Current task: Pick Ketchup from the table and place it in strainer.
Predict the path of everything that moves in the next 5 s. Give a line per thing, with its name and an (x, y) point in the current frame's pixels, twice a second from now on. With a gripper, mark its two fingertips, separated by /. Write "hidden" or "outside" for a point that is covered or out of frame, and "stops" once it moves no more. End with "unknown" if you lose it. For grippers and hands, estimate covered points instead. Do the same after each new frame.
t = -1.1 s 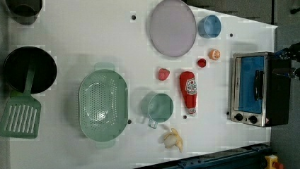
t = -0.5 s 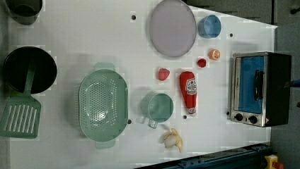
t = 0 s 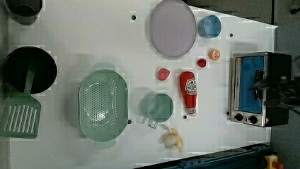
red ketchup bottle: (189, 91) (189, 91) (189, 91) (189, 91) (189, 91) (194, 85) (224, 82) (219, 75) (153, 97) (121, 102) (101, 105)
robot gripper: (248, 89)/(267, 95) (213, 93)/(230, 96) (199, 89)/(215, 89) (187, 89)/(203, 89) (181, 96)/(195, 95) (187, 92)/(198, 91) (213, 90)/(225, 91) (204, 85)/(218, 88) (140, 106)/(153, 107) (110, 107)/(125, 107) (112, 108)/(129, 109)

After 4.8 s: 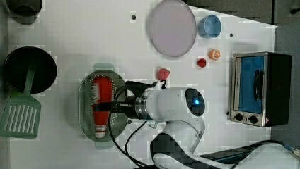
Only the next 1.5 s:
robot gripper: (92, 108)/(107, 108) (141, 107)/(162, 110) (198, 91)/(220, 102) (252, 70)/(266, 90)

